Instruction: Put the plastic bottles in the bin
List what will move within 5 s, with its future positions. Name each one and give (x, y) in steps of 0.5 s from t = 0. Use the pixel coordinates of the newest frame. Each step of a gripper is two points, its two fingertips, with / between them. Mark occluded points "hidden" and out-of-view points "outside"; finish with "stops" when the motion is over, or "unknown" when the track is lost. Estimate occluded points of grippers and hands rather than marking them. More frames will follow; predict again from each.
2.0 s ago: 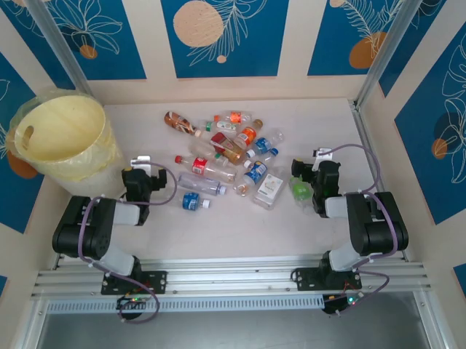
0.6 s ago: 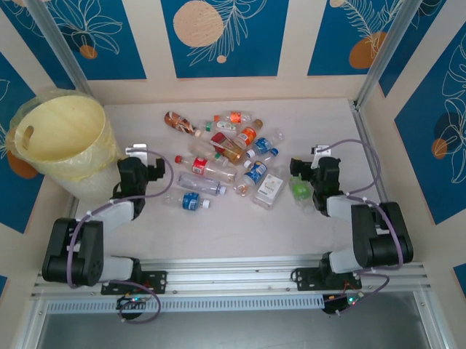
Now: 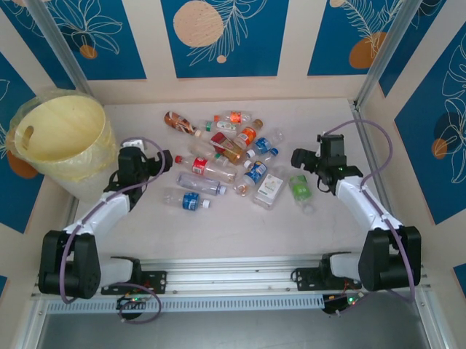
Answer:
clear bottle with green label: (302, 194) (302, 194) (304, 192) (305, 190) (296, 187) (267, 182) (259, 173) (247, 162) (214, 134) (181, 107) (108, 94)
robot's left gripper: (143, 161)/(166, 154) (157, 166)/(174, 154) (170, 177)/(187, 165) (175, 173)/(193, 163) (208, 185)/(227, 182) (243, 175)/(261, 183) (250, 181)/(262, 188) (249, 174)/(259, 179) (217, 166)/(230, 169) (183, 117)/(200, 118) (112, 92)/(131, 88)
robot's right gripper: (298, 156)/(323, 162) (291, 177)/(315, 183) (297, 177)/(319, 183) (303, 176)/(318, 180) (295, 164)/(308, 168) (266, 161)/(276, 167) (250, 157)/(260, 163) (247, 150)/(264, 160) (255, 144)/(276, 150) (254, 152)/(276, 155) (253, 148)/(276, 147)

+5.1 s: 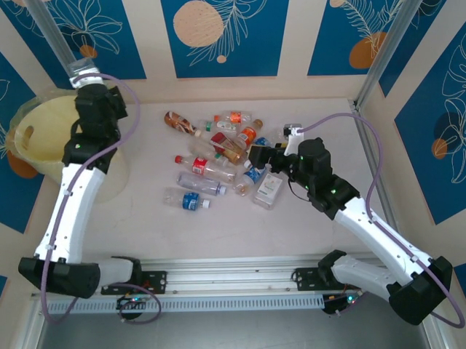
clear bottle with green label: (93, 91) (74, 107) (74, 122) (83, 129) hidden hidden hidden hidden hidden hidden hidden
white bin with yellow liner: (70, 144) (70, 144) (72, 144) (80, 143) stops
robot's left gripper: (90, 96)/(109, 91) (60, 119)/(75, 111) (88, 134)/(99, 125) (104, 134)/(114, 124) (108, 136)/(117, 126) (104, 138)/(117, 126) (91, 137)/(110, 121) (77, 125)/(101, 107) (150, 121)/(169, 116) (178, 129)/(196, 128) (177, 130)/(196, 131)
robot's right gripper: (252, 147)/(276, 145) (251, 151)/(276, 150) (249, 149)/(273, 148) (247, 153)/(271, 152) (247, 152)/(272, 152) (250, 152)/(276, 152) (256, 156)/(282, 157) (273, 174)/(298, 182) (270, 180)/(294, 191) (263, 175)/(286, 186) (262, 180)/(285, 189)

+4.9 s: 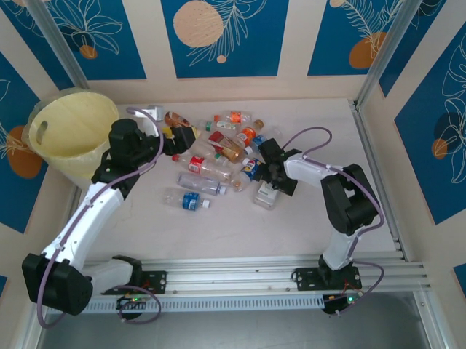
square clear bottle with white label: (271, 188) (276, 190) (272, 174) (264, 169) (256, 164) (249, 154) (237, 145) (180, 122) (115, 97) (74, 89) (66, 117)
robot's left gripper: (176, 129)/(195, 130) (187, 136)/(205, 137) (223, 155)/(239, 167) (242, 170)/(258, 185) (247, 170)/(257, 178) (244, 166)/(255, 173) (231, 161)/(244, 168) (205, 144)/(220, 151) (152, 111)/(172, 112) (63, 102)/(82, 92) (67, 126)/(79, 113)
robot's right gripper: (262, 179)/(285, 188) (267, 180)/(287, 188) (262, 162)/(279, 171) (252, 150)/(266, 159) (247, 149)/(260, 158) (249, 150)/(264, 159) (264, 146)/(284, 152) (269, 148)/(291, 155) stops

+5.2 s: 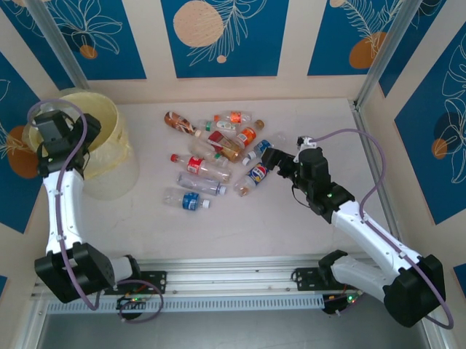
square clear bottle with white label: (63, 129) (68, 133) (72, 134) hidden hidden hidden hidden hidden hidden hidden hidden
water bottle with blue label: (186, 200) (186, 200) (186, 200) (186, 200) (186, 200) (186, 200) (186, 200) (186, 200) (186, 205) (185, 204) (184, 210)
robot's left gripper: (81, 135)/(91, 122) (89, 141)/(98, 128) (92, 139)/(103, 123) (85, 139)/(101, 118) (81, 124)/(103, 106) (128, 112)/(157, 104) (158, 153)/(182, 137) (166, 203)/(182, 181) (171, 217)/(182, 193) (174, 215)/(184, 196) (174, 213)/(185, 202)
robot's right gripper: (268, 151)/(290, 158) (267, 153)/(289, 161) (267, 155)/(289, 162) (267, 154)/(289, 162) (267, 154)/(289, 162) (267, 155)/(289, 163) (269, 154)/(291, 162) (270, 156)/(292, 164) (272, 158)/(294, 166) stops

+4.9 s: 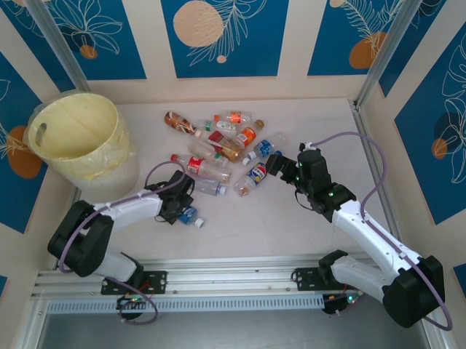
water bottle with blue label: (183, 212) (189, 201) (191, 190) (193, 177) (194, 160) (175, 133) (148, 104) (106, 95) (78, 104) (68, 119) hidden
robot's left gripper: (174, 214)/(184, 201) (181, 196)/(193, 188) (185, 182)/(198, 178) (188, 168)/(201, 166) (193, 150)/(206, 150) (181, 112)/(196, 115) (142, 88)/(162, 92) (88, 81)/(109, 81) (56, 102)/(76, 102) (33, 123)/(52, 118) (27, 134)/(49, 127)
robot's right gripper: (272, 159)/(295, 168) (272, 160)/(295, 168) (265, 160)/(287, 163) (256, 163)/(279, 158) (241, 174)/(262, 160) (235, 179)/(254, 162) (239, 174)/(260, 158) (241, 169)/(264, 154) (232, 157)/(255, 141) (228, 155)/(250, 140) (228, 157)/(251, 141)

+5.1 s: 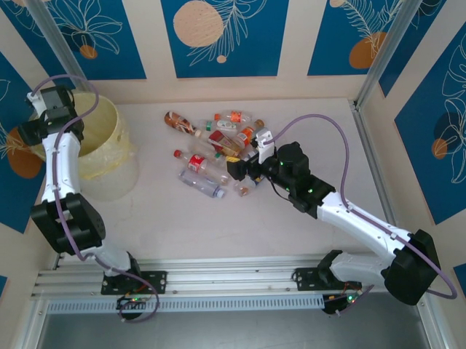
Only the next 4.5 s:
unlabelled bluish clear bottle: (201, 183) (201, 183) (201, 183) (201, 183) (201, 183) (201, 183) (201, 183) (194, 190) stops
robot's left gripper: (27, 135)/(51, 127) (34, 131)/(64, 117) (83, 108)/(114, 99) (132, 93)/(156, 84) (187, 126)/(208, 123) (186, 169)/(208, 159) (190, 195)/(207, 178) (190, 197)/(204, 183) (190, 194)/(200, 186) (191, 188)/(200, 183)
robot's right gripper: (228, 157)/(251, 142) (230, 158)/(253, 143) (244, 154)/(269, 145) (266, 159)/(290, 165) (255, 167)/(276, 178) (251, 167)/(273, 175) (255, 166)/(277, 174) stops

